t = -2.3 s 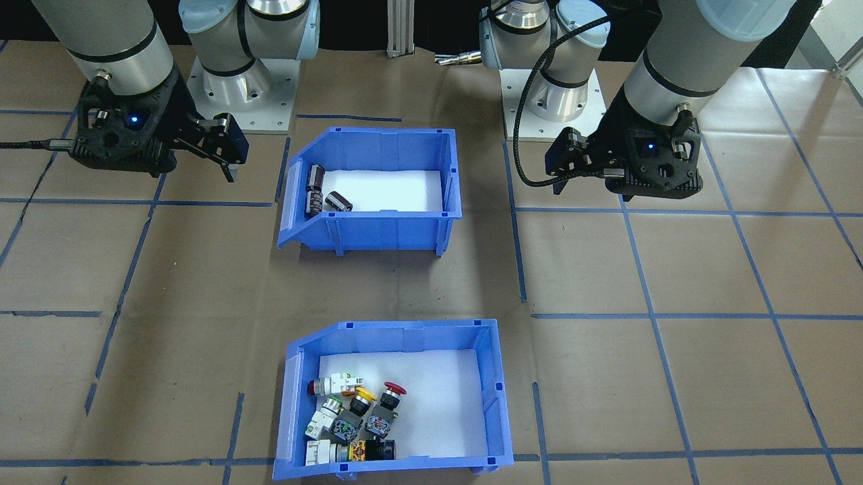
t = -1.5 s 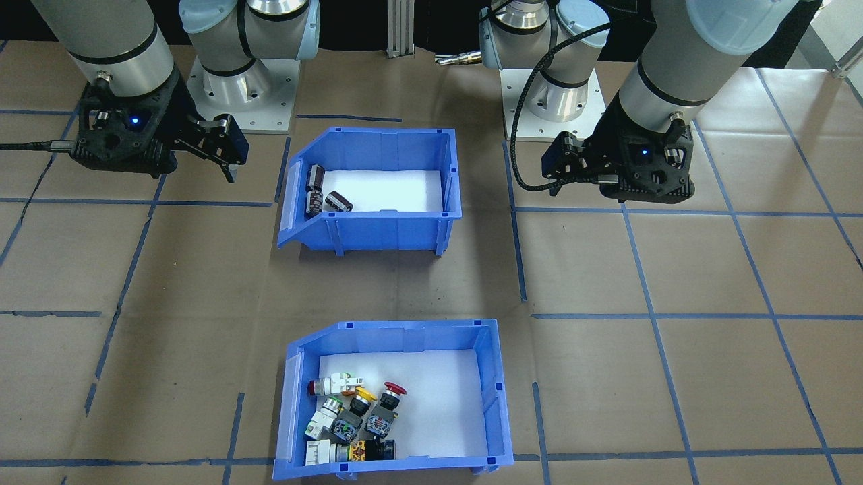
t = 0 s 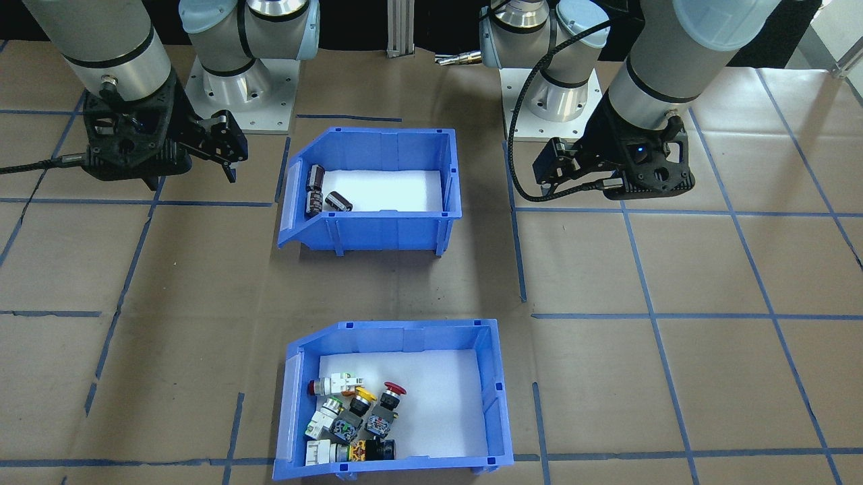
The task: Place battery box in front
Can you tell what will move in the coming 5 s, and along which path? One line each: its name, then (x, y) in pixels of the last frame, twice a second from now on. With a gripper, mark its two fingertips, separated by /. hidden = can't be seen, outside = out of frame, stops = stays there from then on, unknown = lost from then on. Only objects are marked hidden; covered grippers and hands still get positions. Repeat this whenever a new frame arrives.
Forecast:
blue bin with push buttons: (394, 397) (394, 397) (394, 397) (394, 397) (394, 397) (394, 397) (394, 397) (394, 399) (394, 403) (318, 389) (219, 370)
left gripper: (232, 182)/(154, 189) (254, 218)/(181, 246) (279, 255)/(213, 300) (333, 293)/(293, 309) (387, 332)/(372, 318) (422, 358)/(424, 325) (420, 363)/(422, 329) (419, 365)/(420, 336) (419, 364)/(420, 348) (329, 345)/(330, 332) (212, 320)/(216, 308)
right gripper: (545, 194)/(615, 198) (523, 192)/(588, 183) (501, 189)/(561, 169) (483, 171)/(525, 154) (464, 154)/(489, 139) (445, 142)/(457, 128) (425, 139)/(431, 125) (412, 138)/(415, 124) (407, 140)/(410, 128) (404, 146)/(407, 136) (402, 154)/(405, 145)

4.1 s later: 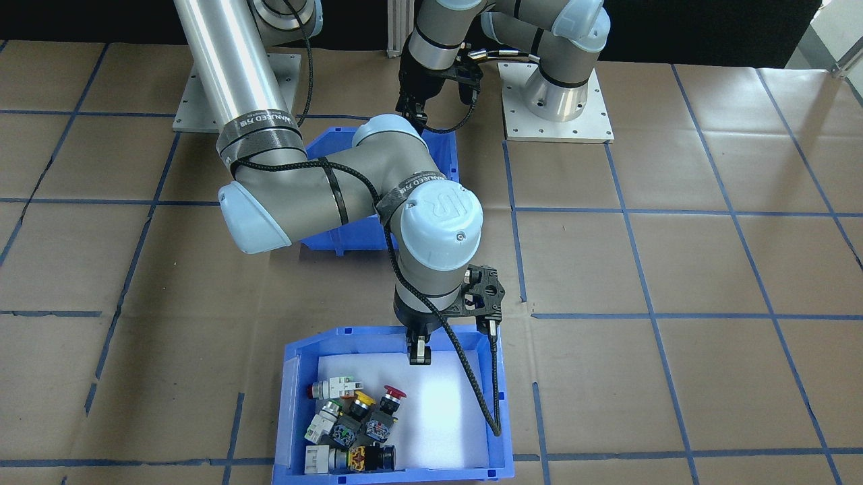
blue bin with black batteries: (372, 191) (377, 196) (381, 201) (386, 206) (398, 257) (411, 308) (424, 359) (369, 377) stops
blue bin with push buttons: (394, 404) (295, 385) (197, 366) (99, 347) (98, 315) (99, 283) (100, 252) (102, 248) (131, 234) (163, 217) (202, 205)
left gripper: (419, 364)/(419, 350) (303, 339)/(304, 327) (186, 315)/(190, 303) (69, 290)/(75, 279) (84, 259)/(87, 249) (100, 229)/(102, 220) (117, 198)/(117, 190) (120, 196)/(120, 187) (147, 183)/(146, 175) (177, 169)/(176, 161) (216, 158)/(215, 150)
right gripper: (406, 140)/(409, 129) (404, 148)/(406, 138) (401, 156)/(404, 147) (399, 164)/(402, 156) (415, 208)/(417, 199) (430, 252)/(433, 242) (446, 296)/(449, 286) (399, 327)/(401, 317) (408, 326)/(416, 310) (426, 319)/(440, 297) (458, 281)/(488, 256)

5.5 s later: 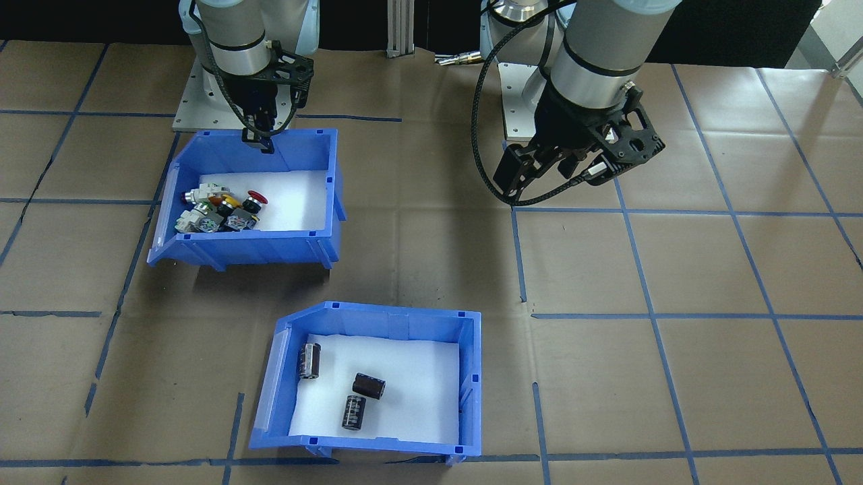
blue bin with push buttons: (251, 199) (286, 201) (320, 204) (338, 209) (352, 211) stops
left gripper: (266, 152)/(264, 145) (301, 156)/(301, 148) (336, 159)/(336, 151) (353, 164)/(353, 156) (367, 168)/(367, 159) (354, 172)/(357, 157) (338, 176)/(345, 154) (308, 175)/(292, 172) (271, 171)/(211, 201) (257, 175)/(192, 192) (243, 179)/(172, 183)
right gripper: (508, 199)/(568, 175) (519, 173)/(583, 168) (530, 149)/(599, 161) (552, 142)/(620, 154) stops

